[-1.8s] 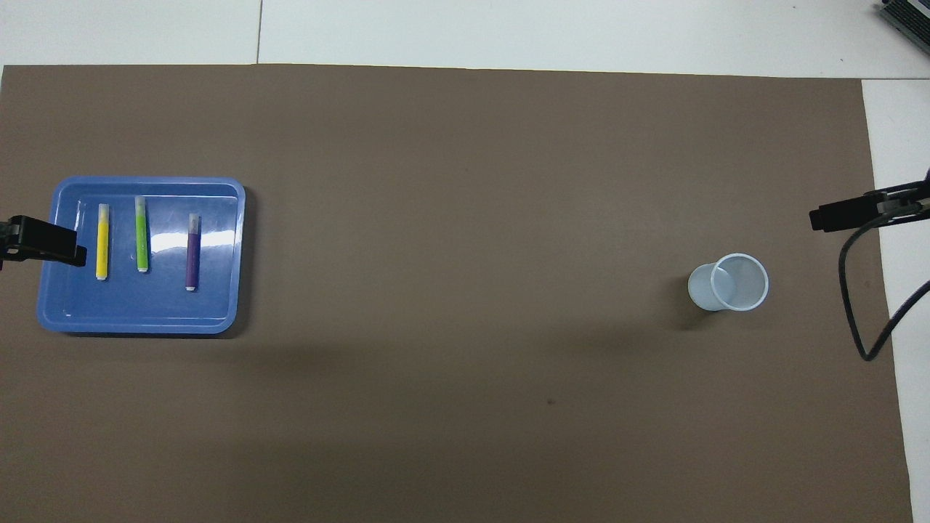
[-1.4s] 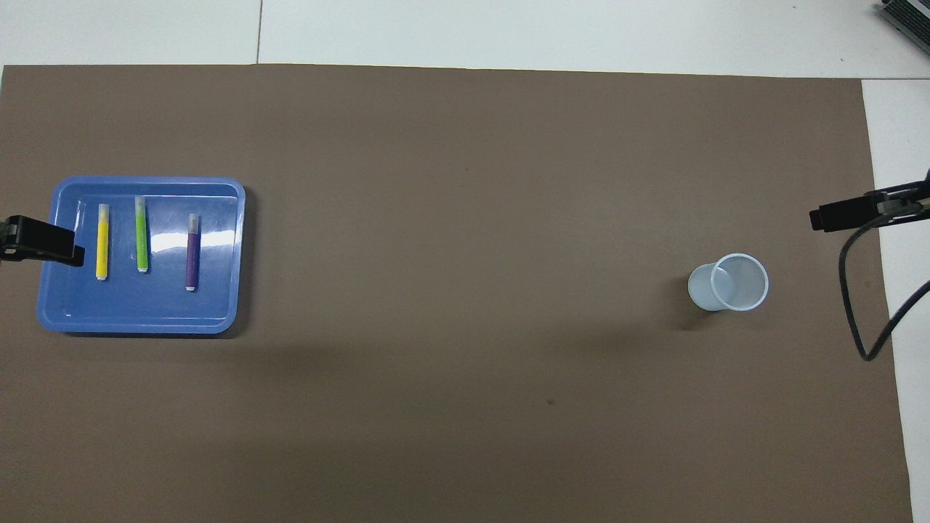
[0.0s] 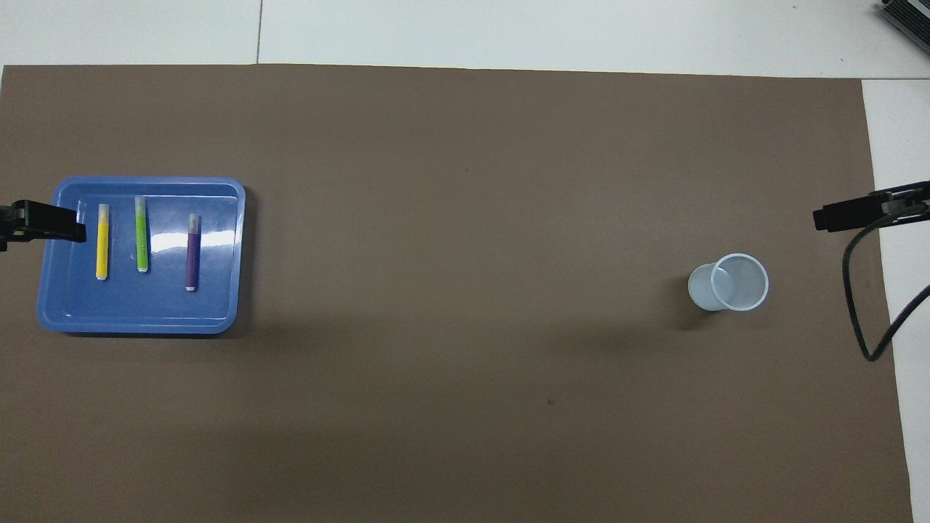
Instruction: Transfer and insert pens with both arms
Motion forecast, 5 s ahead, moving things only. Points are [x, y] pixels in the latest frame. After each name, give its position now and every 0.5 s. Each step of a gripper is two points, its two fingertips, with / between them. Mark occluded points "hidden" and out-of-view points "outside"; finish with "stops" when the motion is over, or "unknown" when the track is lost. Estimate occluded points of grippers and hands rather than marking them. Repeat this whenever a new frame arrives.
purple pen: [192, 253] [192, 253] [192, 253] [192, 253] [195, 252] [201, 252] [202, 251] [189, 246] [185, 241] [222, 245] [290, 250]
robot's left gripper: [76, 232]/[1, 241] [133, 222]/[71, 232] [179, 225]/[124, 237] [205, 227]/[154, 239] [217, 237]/[168, 247] [216, 243]/[181, 250] [207, 244]/[198, 246] [195, 238]/[185, 241] [173, 229]/[163, 234] [220, 234]/[211, 242] [295, 241]/[289, 252]
robot's right gripper: [899, 206]/[822, 219] [900, 206]/[823, 219] [896, 206]/[820, 220] [831, 222]/[767, 229] [764, 232]/[704, 239] [725, 232]/[668, 239] [714, 226]/[657, 231] [714, 226]/[657, 231] [713, 226]/[657, 230] [678, 218]/[627, 217] [612, 223]/[565, 220]

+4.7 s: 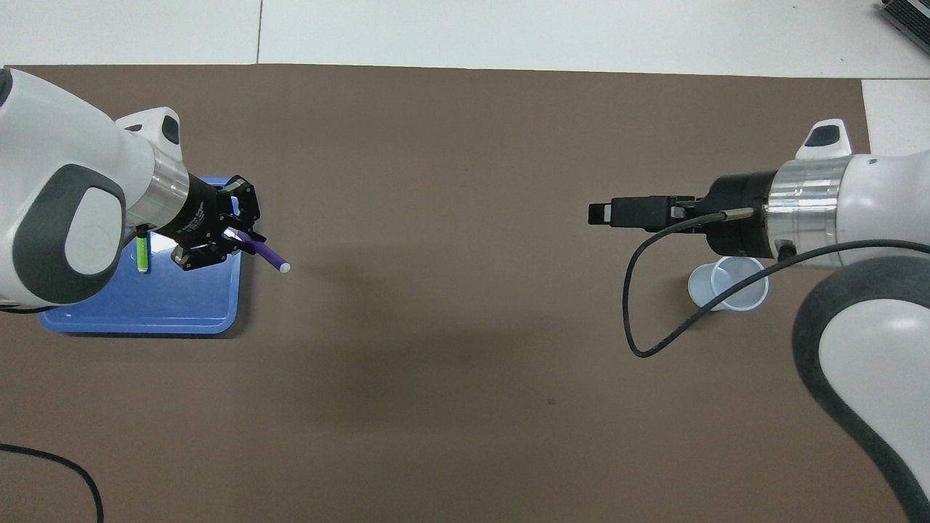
purple pen: [257, 248] [321, 250] [382, 237] [430, 234] [454, 235] [465, 236] [467, 236] [468, 237] [468, 234] [468, 234] [475, 231]
robot's left gripper: [259, 236]/[251, 246] [318, 242]/[313, 254] [378, 225]/[376, 237] [423, 229]/[422, 241] [442, 228]/[441, 240] [453, 225]/[453, 238] stops
robot's right gripper: [641, 218]/[592, 215] [590, 230]/[543, 226] [539, 232]/[493, 224] [505, 240]/[461, 232] [494, 244]/[453, 239] [487, 245]/[452, 240] [495, 229]/[460, 225] [487, 228]/[467, 226] [483, 230]/[467, 229] [480, 231]/[469, 230] [495, 229]/[484, 228]

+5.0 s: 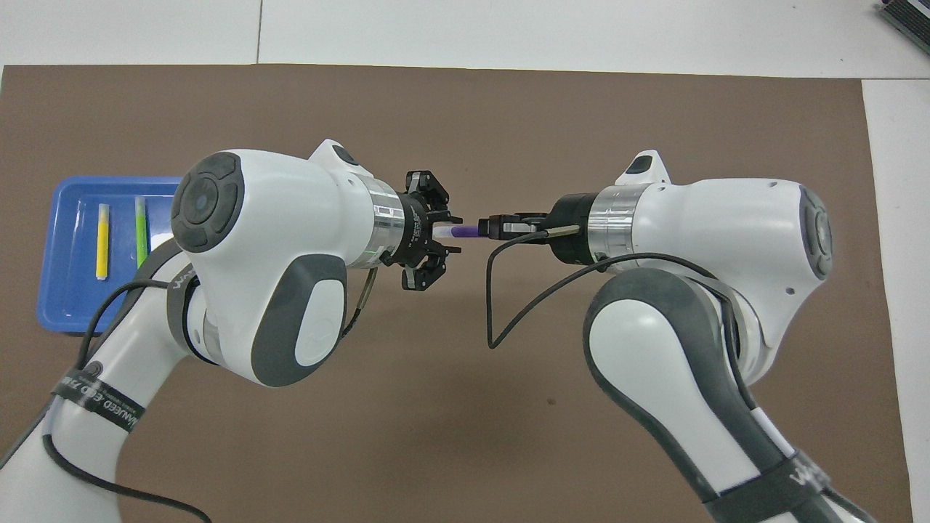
purple pen: [475, 231] [529, 217] [605, 203] [673, 202] [718, 222] [746, 235] [752, 256] [743, 272] [737, 279] stops
robot's left gripper: [455, 220]/[454, 245] [433, 186]/[433, 254] [384, 159]/[391, 227] [332, 146]/[336, 214] [271, 168]/[253, 233] [195, 190]/[155, 243] [125, 209]/[69, 245] [110, 222]/[49, 244] [132, 224]/[76, 237] [155, 231]/[103, 239] [160, 229]/[109, 238]
robot's right gripper: [497, 228]/[485, 228] [547, 212]/[536, 213] [625, 197]/[612, 200] [696, 191]/[683, 196] [740, 209]/[727, 216] [772, 222]/[760, 230] [772, 243]/[760, 251] [763, 259]/[751, 267] [751, 269]/[740, 277] [750, 274]/[740, 281] [748, 276]/[737, 283]

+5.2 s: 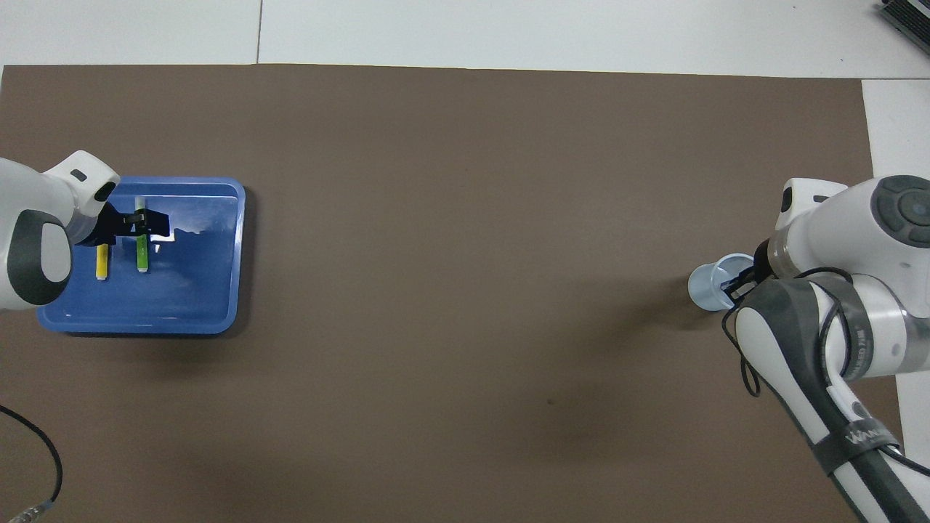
green pen: [141, 234] [141, 234] [147, 234] [145, 238] [135, 238] [174, 237] [227, 237] [295, 237] [372, 236] [436, 237] [491, 242]
robot's left gripper: [163, 229]/[113, 237] [164, 232]/[124, 239] [151, 235]/[140, 236] [150, 240]/[140, 242] [139, 234]/[130, 237] [150, 236]/[142, 242] [233, 228]/[226, 236] [301, 232]/[295, 241] [379, 224]/[376, 235] [435, 229]/[433, 240] [488, 231]/[488, 243]
robot's right gripper: [752, 273]/[733, 287] [757, 270]/[729, 290] [768, 267]/[738, 287] [801, 249]/[754, 280] [823, 246]/[772, 278] [840, 240]/[781, 275] [841, 246]/[777, 274] [816, 249]/[754, 268] [765, 254]/[709, 261] [690, 248]/[636, 248] [644, 242]/[592, 240]

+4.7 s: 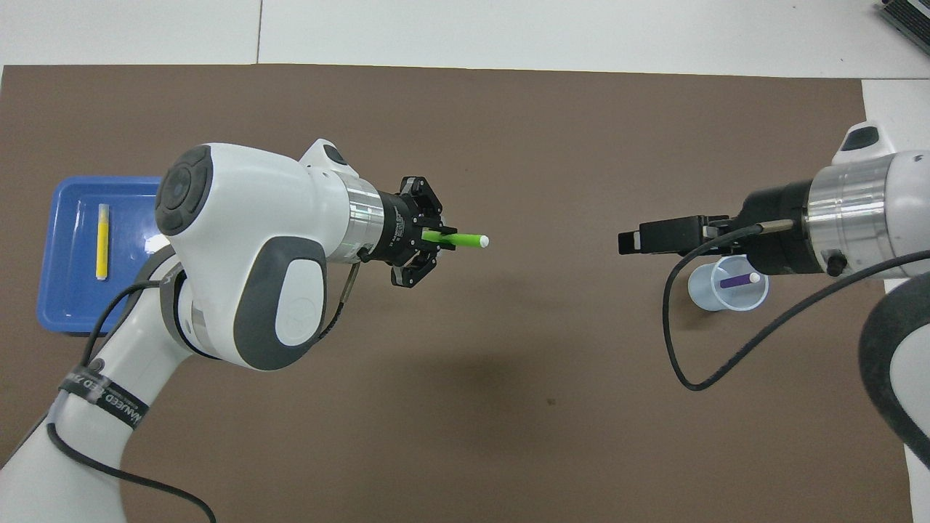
green pen: [452, 238] [511, 244] [533, 249] [551, 252] [551, 249] [550, 247] [549, 245] [551, 244] [568, 240] [622, 232] [673, 225]
robot's left gripper: [452, 230]/[451, 242] [506, 234]/[506, 246] [528, 236]/[529, 248] [549, 241]/[550, 253] [549, 237]/[550, 250] [546, 233]/[547, 246] [546, 234]/[547, 247] [546, 234]/[547, 247] [531, 212]/[537, 271] [429, 177]/[442, 236] [310, 126]/[338, 193]
robot's right gripper: [675, 245]/[622, 244] [627, 242]/[574, 241] [607, 240]/[559, 240] [594, 238]/[545, 237] [596, 238]/[548, 239] [586, 239]/[551, 240] [568, 241]/[555, 241] [567, 240]/[555, 241] [596, 236]/[584, 237] [647, 226]/[634, 230] [701, 217]/[687, 223]

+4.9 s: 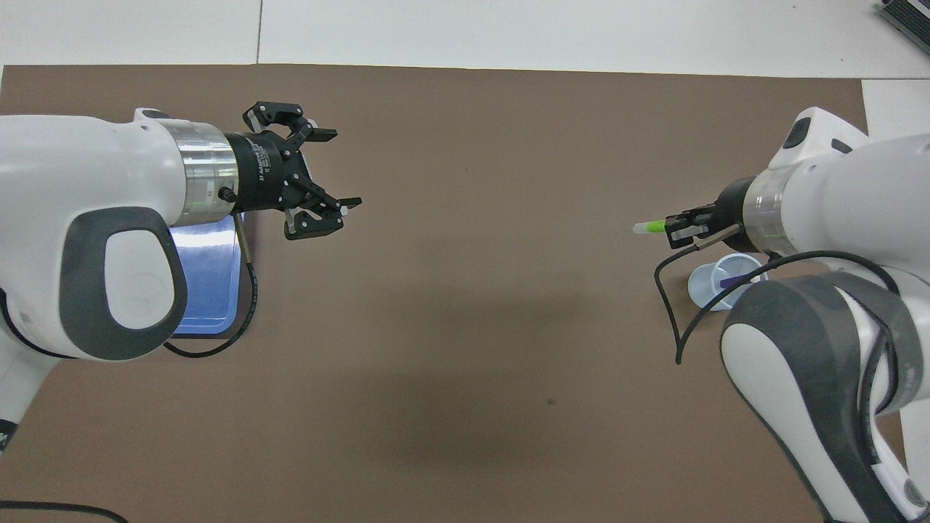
green pen: [663, 225] [709, 225] [728, 235] [738, 241] [735, 252] [736, 266] [735, 273] [732, 277] [732, 281] stops
robot's left gripper: [331, 135]/[355, 197] [247, 113]/[282, 177] [186, 121]/[213, 189] [129, 169]/[118, 235] [97, 219]/[43, 255] [107, 222]/[48, 235] [125, 213]/[69, 220] [121, 214]/[69, 222] [128, 225]/[77, 234] [118, 227]/[97, 231] [116, 228]/[107, 230]
robot's right gripper: [687, 218]/[673, 223] [740, 216]/[726, 222] [755, 223]/[741, 229] [766, 230]/[753, 237] [763, 241]/[750, 247] [766, 256]/[753, 262] [762, 266]/[750, 272] [747, 271]/[735, 277] [748, 275]/[738, 281] [767, 266]/[725, 289] [777, 261]/[726, 289]

